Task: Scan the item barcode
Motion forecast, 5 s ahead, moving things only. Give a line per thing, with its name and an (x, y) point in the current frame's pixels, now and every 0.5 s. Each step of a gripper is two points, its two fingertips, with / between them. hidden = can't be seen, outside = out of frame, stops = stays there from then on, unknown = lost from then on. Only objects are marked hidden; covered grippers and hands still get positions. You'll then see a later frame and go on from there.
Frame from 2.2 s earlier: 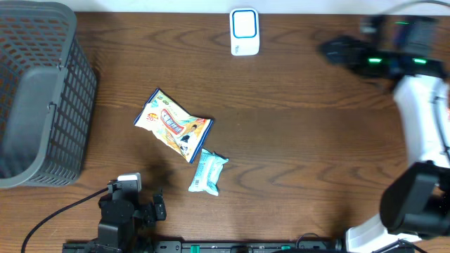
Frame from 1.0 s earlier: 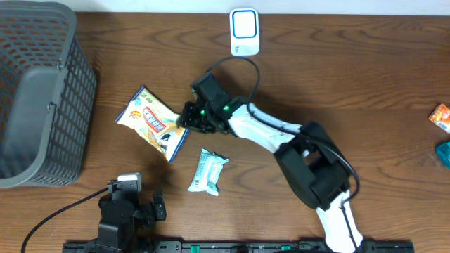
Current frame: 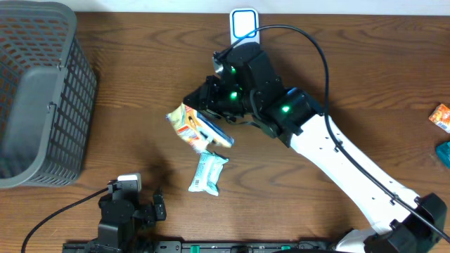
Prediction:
yellow snack bag with blue edges: (199, 128) (268, 131) (254, 133) (236, 138) (236, 138) (236, 138) (232, 141) (230, 142) (229, 131) (233, 130) (227, 124)
robot's right gripper: (187, 102)/(187, 102) (263, 100)/(263, 100) (266, 83)/(266, 83) (268, 73)/(268, 73) (231, 76)/(250, 80) (220, 140)/(242, 130) (224, 150)/(250, 131) (237, 146)/(237, 146) (222, 138)/(222, 138) (226, 136)/(227, 136) (226, 132)/(226, 132)

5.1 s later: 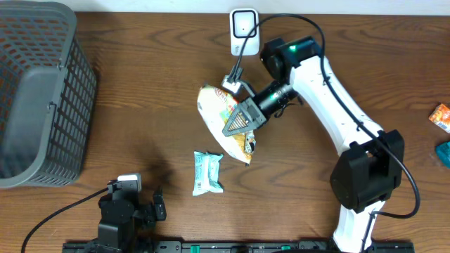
yellow snack bag with blue edges: (226, 123) (209, 120) (221, 120) (262, 130) (277, 120) (275, 112) (273, 90) (270, 73) (258, 38) (266, 48) (347, 69)
robot's right gripper: (225, 133)/(225, 133) (209, 136)/(209, 135) (222, 133)/(222, 132) (269, 146)/(268, 145) (279, 134)/(279, 133) (269, 126)/(269, 125) (261, 94)/(262, 94) (265, 80)/(266, 80) (262, 39)/(263, 39) (266, 53)/(266, 53) (370, 71)/(371, 71)

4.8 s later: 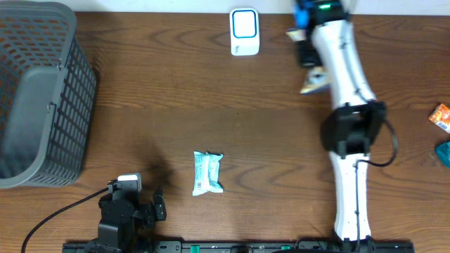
yellow snack bag with blue edges: (314, 59) (415, 89) (425, 105) stops
small light blue packet: (207, 173) (207, 173) (207, 173) (207, 173) (207, 173) (207, 173) (207, 173) (207, 173) (207, 173) (209, 171) (224, 151)
robot's right gripper: (324, 65)/(325, 65) (418, 96)/(423, 98) (374, 81)/(406, 96) (256, 84)/(289, 86) (205, 135)/(223, 128) (188, 149)/(220, 133) (210, 134)/(246, 123) (204, 150)/(229, 143) (200, 170)/(222, 165) (202, 168)/(207, 167) (222, 145)/(222, 145)

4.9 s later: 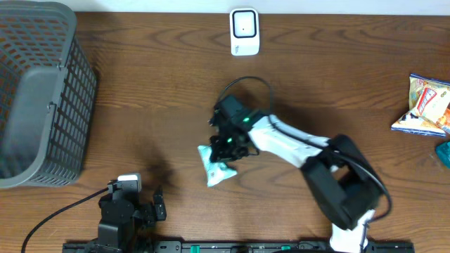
small light blue packet: (217, 164) (259, 128) (285, 112) (275, 67) (253, 18) (240, 23) (253, 17) (359, 42) (401, 68) (401, 79) (401, 79)
robot's right gripper: (215, 157)/(215, 157) (264, 115)/(264, 115) (290, 119)/(290, 119) (272, 31)/(273, 31) (247, 16)/(248, 16) (239, 20)/(240, 20) (255, 12)/(255, 12) (382, 36)/(384, 35) (400, 58)/(418, 57) (371, 13)/(392, 20) outside

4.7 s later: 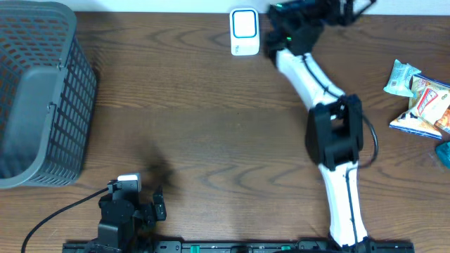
robot's right gripper: outside outside (251, 110)/(270, 69) (246, 119)/(263, 79) (232, 91)/(244, 49) (273, 119)/(297, 81) (298, 147)/(337, 124) (314, 146)/(357, 132) (310, 152)/(348, 137) stops

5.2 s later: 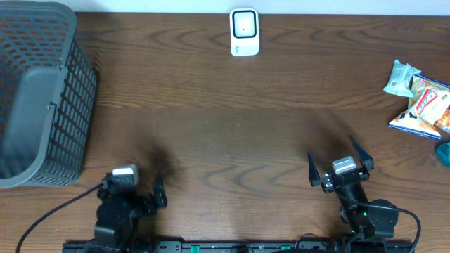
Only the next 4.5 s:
robot's left gripper: (123, 174)/(159, 172) (113, 149)/(149, 144) (115, 144)/(153, 144) (115, 144)/(154, 144) (115, 143)/(154, 144) (115, 143)/(154, 144) (115, 143)/(154, 144) (108, 145)/(147, 143) stops
robot's right gripper: (310, 152)/(348, 137) (310, 152)/(348, 137) (310, 152)/(348, 137) (310, 152)/(348, 137) (310, 152)/(349, 137) (313, 149)/(352, 139) (319, 146)/(358, 140) stops

